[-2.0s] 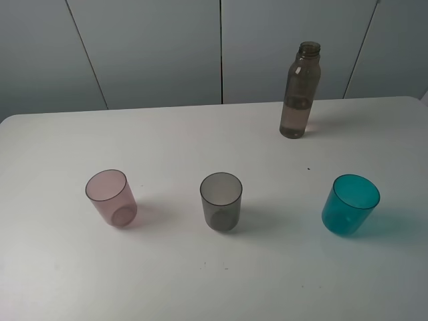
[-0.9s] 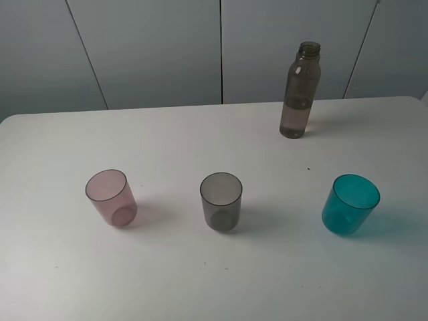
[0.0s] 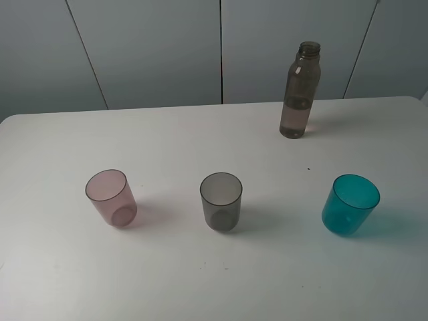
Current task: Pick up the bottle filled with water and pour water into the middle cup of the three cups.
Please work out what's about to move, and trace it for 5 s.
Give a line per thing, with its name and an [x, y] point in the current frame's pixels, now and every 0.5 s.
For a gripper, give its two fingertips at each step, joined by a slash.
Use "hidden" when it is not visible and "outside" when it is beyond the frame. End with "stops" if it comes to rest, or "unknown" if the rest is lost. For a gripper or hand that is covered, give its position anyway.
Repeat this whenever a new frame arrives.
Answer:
black robot gripper: outside outside outside [319, 59]/[321, 55] [310, 86]/[314, 82] [291, 105]/[314, 96] [278, 116]/[315, 105] [282, 106]/[321, 98] [281, 107]/[320, 99] [274, 111]/[315, 103] [270, 108]/[311, 99]

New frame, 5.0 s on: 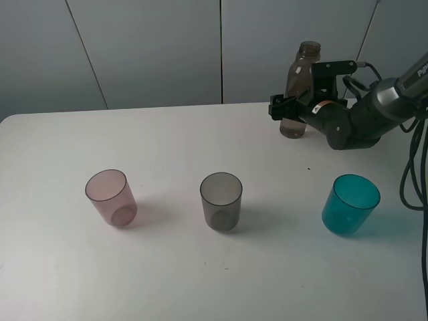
translucent brown bottle: [300, 91] [300, 91] [300, 91] [300, 91] [293, 86] [272, 69] [239, 65] [232, 88] [236, 107] [238, 111] [238, 115]
black robot gripper: [270, 108]/[311, 100] [271, 106]/[312, 98] [270, 102]/[312, 96] [270, 102]/[311, 96] [267, 98]/[301, 90] [251, 81]/[278, 68] [221, 87]/[244, 59] [217, 112]/[236, 75] [227, 127]/[233, 85] [234, 126]/[227, 87] [238, 127]/[226, 93]

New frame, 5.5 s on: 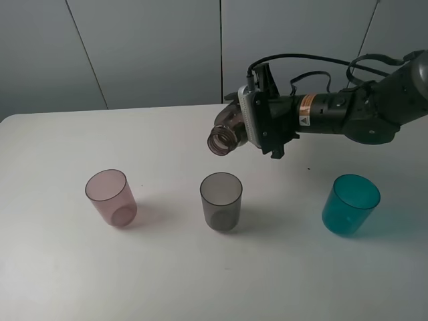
translucent brown bottle: [238, 119] [237, 119] [236, 120] [235, 120] [235, 119] [234, 116] [233, 113] [230, 108] [228, 98] [226, 96] [224, 94]
black robot gripper: [242, 128]/[225, 98] [242, 122]/[222, 100] [241, 116]/[218, 102] [241, 110]/[215, 104] [243, 107]/[214, 101] [244, 104]/[213, 100] [244, 100]/[211, 98] [243, 92]/[208, 93] [242, 81]/[204, 83] [240, 77]/[202, 81] [238, 74]/[199, 80]

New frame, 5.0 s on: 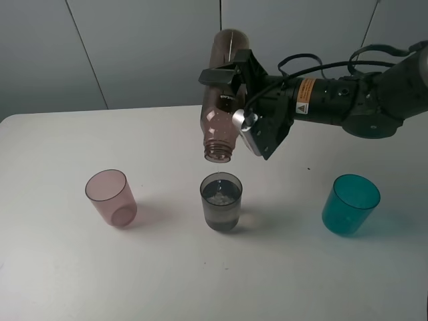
translucent brown bottle: [223, 94] [211, 79] [199, 63] [187, 57] [182, 82] [188, 76] [191, 88] [194, 93] [188, 94] [183, 95] [184, 96]
black robot gripper: [238, 74]/[199, 80] [212, 72]/[194, 70] [186, 70]/[189, 59] [165, 74]/[184, 58] [162, 96]/[183, 81] [167, 87]/[189, 74] [170, 97]/[191, 85] [173, 102]/[194, 90] [169, 105]/[189, 90] [163, 108]/[183, 90] [165, 109]/[185, 92]

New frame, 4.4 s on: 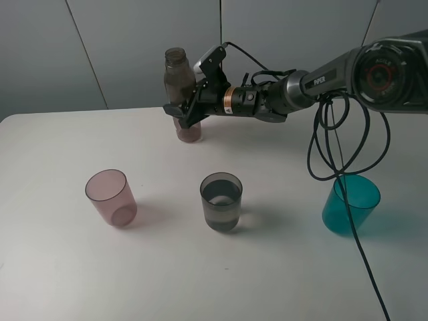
black robot gripper: [163, 108]/[183, 90] [165, 109]/[185, 92] [161, 111]/[187, 90] [163, 107]/[190, 87] [178, 120]/[204, 99] [202, 123]/[229, 102] [254, 88]/[274, 72] outside outside outside outside

